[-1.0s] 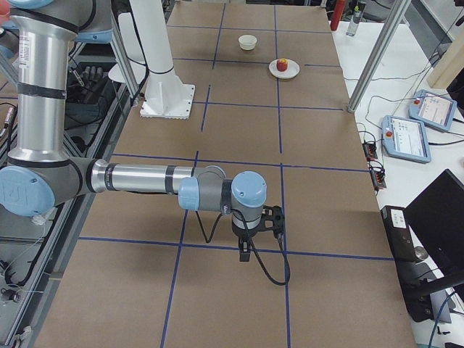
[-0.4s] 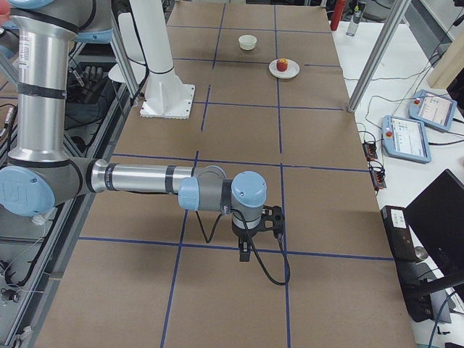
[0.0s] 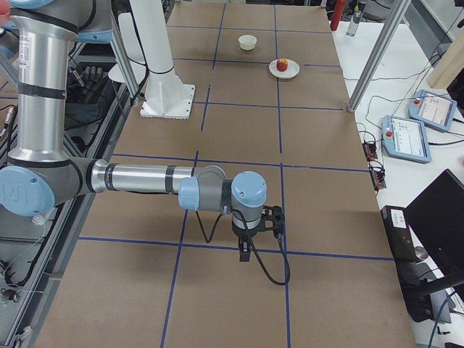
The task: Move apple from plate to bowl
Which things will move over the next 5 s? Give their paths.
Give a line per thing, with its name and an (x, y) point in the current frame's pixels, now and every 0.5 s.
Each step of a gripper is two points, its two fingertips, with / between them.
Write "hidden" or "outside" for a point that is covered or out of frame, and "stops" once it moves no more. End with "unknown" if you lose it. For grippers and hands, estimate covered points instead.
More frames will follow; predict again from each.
red apple: (282, 65) (282, 65) (282, 65) (282, 65) (282, 65) (282, 65) (282, 65) (282, 65) (284, 49) (276, 33) (261, 18)
right gripper: outside outside (280, 17)/(279, 12) (283, 36)/(282, 30) (287, 55)/(285, 49) (286, 64)/(284, 57) (283, 67)/(281, 61) (284, 66)/(282, 62) (286, 50)/(284, 46) (278, 34)/(276, 30) (262, 19)/(261, 15)

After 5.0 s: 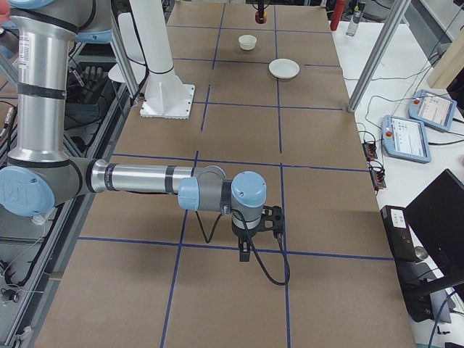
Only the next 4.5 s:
red apple: (260, 17) (255, 25) (250, 33) (246, 39) stops
right gripper: (261, 18)/(260, 15) (256, 26)/(255, 23) (252, 35)/(251, 31) (248, 41)/(247, 36) (248, 41)/(247, 36) (247, 41)/(246, 36) outside outside outside outside

